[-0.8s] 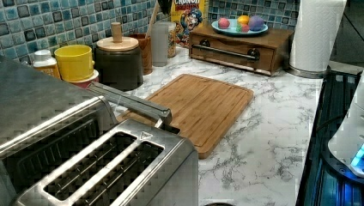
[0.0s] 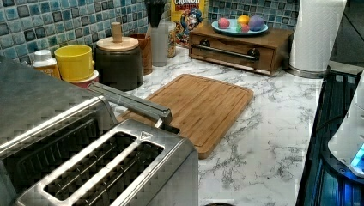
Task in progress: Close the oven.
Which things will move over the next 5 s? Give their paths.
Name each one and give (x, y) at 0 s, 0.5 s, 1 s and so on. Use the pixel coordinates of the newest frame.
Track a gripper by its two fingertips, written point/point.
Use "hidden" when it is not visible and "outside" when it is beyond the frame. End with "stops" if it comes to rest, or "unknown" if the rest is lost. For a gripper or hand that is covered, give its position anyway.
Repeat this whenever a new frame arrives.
glass oven door with metal handle: (120, 125) (120, 125) (120, 125) (120, 125) (120, 125) (120, 125) (120, 125) (120, 125) (119, 123) (117, 121) (115, 118)
black robot gripper: (156, 28)/(153, 27) (161, 58)/(157, 56) (165, 74)/(161, 72) (159, 92)/(155, 90) (148, 104)/(144, 102) (143, 105)/(139, 103) (139, 107)/(135, 105) (135, 109)/(131, 107) (132, 107)/(128, 104) (130, 97)/(126, 95) (129, 88)/(125, 86)

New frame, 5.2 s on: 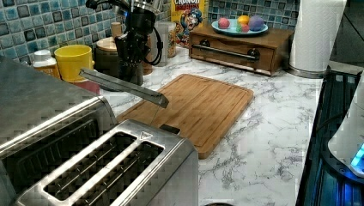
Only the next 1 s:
glass oven door with metal handle: (115, 118) (112, 114) (104, 110)
black robot gripper: (128, 87)/(124, 85) (121, 82)/(117, 81) (100, 76)/(96, 73)

